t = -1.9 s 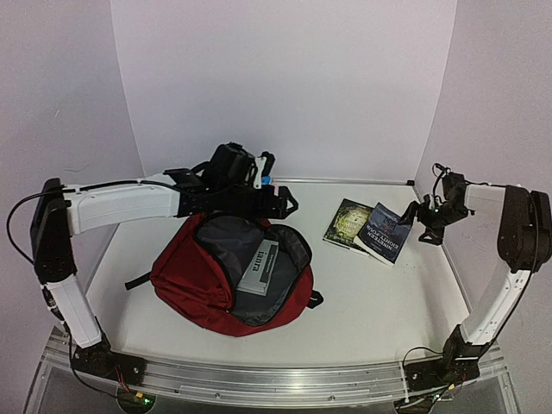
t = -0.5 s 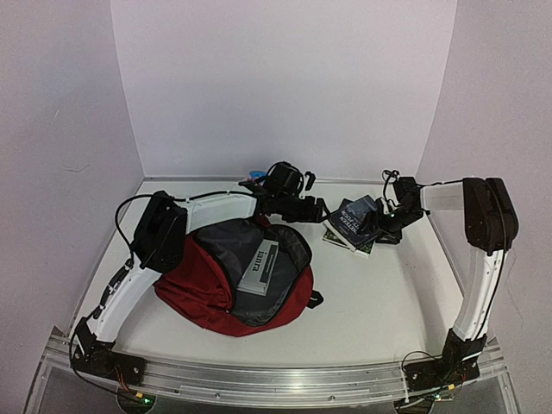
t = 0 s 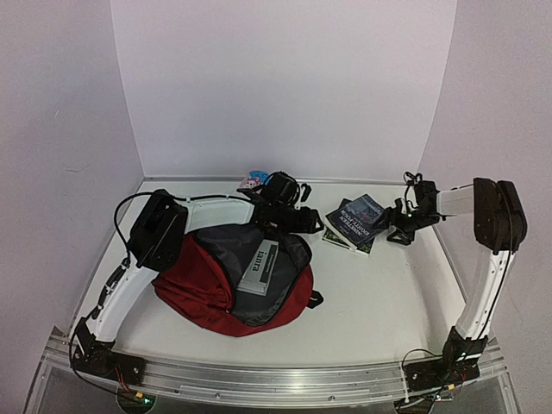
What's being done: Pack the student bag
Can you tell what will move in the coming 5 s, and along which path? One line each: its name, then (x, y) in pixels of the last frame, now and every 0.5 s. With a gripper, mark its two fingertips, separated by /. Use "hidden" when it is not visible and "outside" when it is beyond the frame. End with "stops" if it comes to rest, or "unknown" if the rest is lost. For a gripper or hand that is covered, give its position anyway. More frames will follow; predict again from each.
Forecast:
dark blue Nineteen Eighty-Four book: (358, 222) (358, 222) (358, 221) (365, 219) (374, 207) (356, 247) (349, 272) (345, 272) (329, 268) (307, 191) (306, 180)
left gripper: (323, 229)/(317, 213) (326, 213)/(317, 199) (324, 213)/(316, 197) (323, 203)/(312, 187) (317, 186)/(303, 166) (327, 220)/(313, 199) (331, 241)/(317, 226) (329, 250)/(320, 243) (312, 252)/(309, 250) (280, 186)/(278, 184) (278, 177)/(275, 175)
right gripper: (373, 227)/(387, 239) (380, 213)/(387, 227) (383, 215)/(387, 220) (388, 201)/(391, 205) (394, 180)/(397, 182) (367, 211)/(369, 213) (356, 233)/(359, 234) (352, 233)/(354, 234) (350, 189)/(354, 193) (358, 179)/(366, 192) (354, 178)/(361, 190)

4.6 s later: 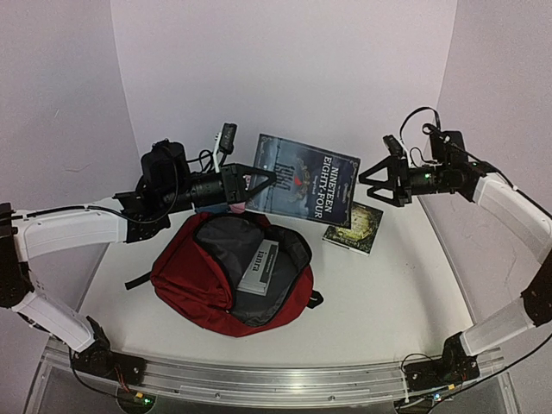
dark blue Nineteen Eighty-Four book: (304, 181) (306, 180) (309, 179) (310, 185) (310, 213) (300, 225) (289, 234) (280, 243) (274, 250) (264, 248) (252, 245)
red backpack: (231, 273) (231, 273) (231, 273) (231, 273) (231, 273) (231, 273) (229, 269) (225, 264) (221, 259) stops
grey ianra book: (258, 267) (258, 267) (258, 267) (258, 267) (258, 267) (258, 267) (254, 266) (248, 265) (241, 264) stops
left gripper: (276, 178)/(273, 175) (278, 177)/(275, 175) (280, 176)/(277, 174) (269, 176)/(264, 172) (222, 178)/(209, 164) (214, 206)/(203, 187) (215, 206)/(208, 192) (214, 193)/(210, 186) (213, 179)/(210, 177) (216, 171)/(213, 169) (217, 171)/(215, 168)
right gripper: (359, 178)/(367, 192) (353, 178)/(360, 189) (347, 178)/(352, 187) (341, 185)/(345, 191) (334, 210)/(339, 217) (323, 222)/(328, 228) (312, 231)/(317, 237) (302, 241)/(307, 246) (296, 246)/(301, 252) (282, 244)/(288, 250) (262, 237)/(272, 247)

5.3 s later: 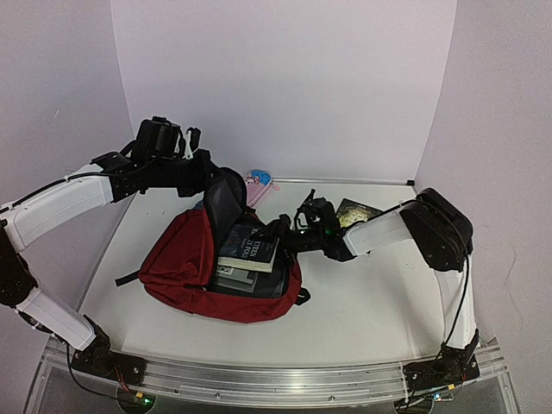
green and yellow book: (352, 226) (352, 226) (352, 226) (352, 226) (352, 226) (352, 226) (352, 226) (351, 226) (343, 224) (338, 224) (333, 223)
left gripper: (217, 171)/(215, 168) (217, 171)/(215, 169) (213, 177)/(209, 173) (198, 193)/(193, 184) (184, 209)/(177, 195) (174, 213)/(165, 195) (169, 189)/(157, 169) (221, 184)/(207, 165) (280, 199)/(271, 179) (295, 209)/(287, 191) (307, 218)/(300, 202)
right gripper: (255, 234)/(271, 249) (265, 243)/(280, 259) (270, 246)/(285, 261) (267, 237)/(284, 248) (265, 227)/(283, 235) (284, 222)/(303, 229) (360, 223)/(379, 234) (361, 224)/(381, 233) (349, 232)/(365, 236) (343, 234)/(359, 238) (338, 236)/(353, 239)

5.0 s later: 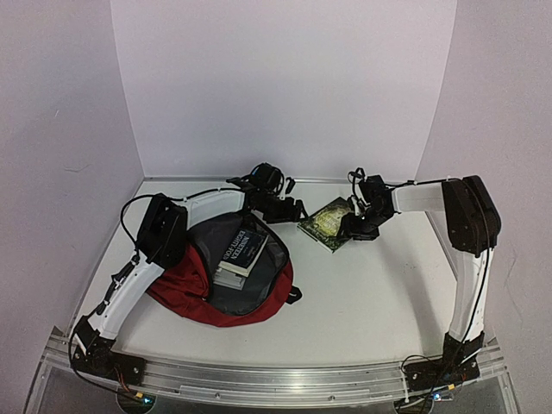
green and yellow book: (333, 223) (332, 223) (332, 223) (334, 223) (335, 223) (329, 228) (326, 234) (327, 237) (329, 237) (336, 239) (337, 240)
left gripper: (308, 218)/(301, 203) (310, 234)/(303, 218) (314, 242)/(306, 225) (304, 222)/(296, 205) (306, 223)/(299, 207) (306, 225)/(297, 209) (303, 226)/(294, 211) (298, 228)/(293, 220) (298, 227)/(296, 224) (304, 228)/(302, 227) (306, 228)/(304, 226)
right gripper: (337, 236)/(353, 239) (333, 241)/(350, 244) (337, 245)/(356, 249) (353, 219)/(376, 228) (344, 206)/(366, 214) (346, 220)/(363, 227) (348, 234)/(361, 243) (350, 243)/(362, 251) (349, 242)/(364, 254) (355, 243)/(372, 253) (361, 247)/(375, 254)

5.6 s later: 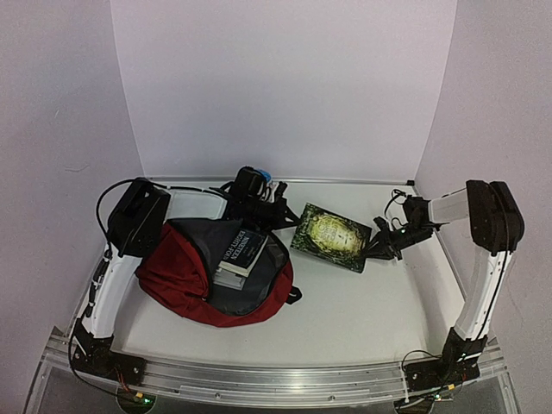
green and yellow book: (331, 237) (330, 236) (330, 241) (331, 241) (332, 241) (333, 241) (343, 255) (356, 273) (363, 275) (361, 255) (359, 229)
left gripper: (301, 223)/(299, 221) (300, 226)/(295, 220) (313, 239)/(301, 222) (328, 265)/(317, 252) (333, 260)/(328, 257) (338, 254)/(338, 261) (345, 264)/(344, 271) (355, 284)/(354, 290) (362, 286)/(360, 291) (359, 266)/(358, 271) (353, 244)/(353, 255)
right gripper: (363, 253)/(366, 256) (363, 244)/(365, 248) (362, 247)/(365, 250) (363, 246)/(366, 250) (364, 242)/(369, 251) (366, 239)/(372, 251) (383, 205)/(399, 218) (382, 231)/(395, 241) (379, 244)/(390, 251) (376, 236)/(383, 240) (373, 219)/(377, 221)

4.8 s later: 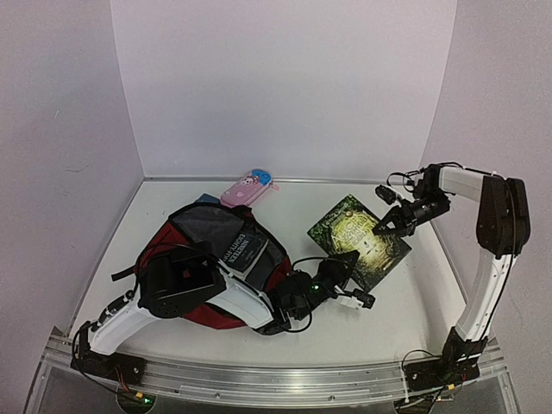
green and yellow book: (360, 241) (358, 210) (363, 210) (352, 176) (342, 147) (334, 143) (330, 165) (328, 192) (326, 220) (331, 234) (335, 241)
left gripper: (358, 252)/(357, 258) (340, 228)/(342, 247) (312, 204)/(326, 237) (304, 176)/(299, 199) (308, 161)/(302, 173) (314, 160)/(310, 168) (309, 178)/(306, 183) (301, 200)/(298, 203) (293, 222)/(290, 223) (292, 231)/(289, 231) (292, 235)/(289, 235)
right gripper: (373, 230)/(378, 233) (373, 200)/(377, 203) (375, 198)/(379, 202) (366, 171)/(369, 176) (358, 146)/(361, 152) (351, 143)/(354, 149) (359, 155)/(362, 161) (373, 169)/(375, 174) (386, 183)/(388, 187) (381, 199)/(384, 208) (377, 208)/(381, 220)

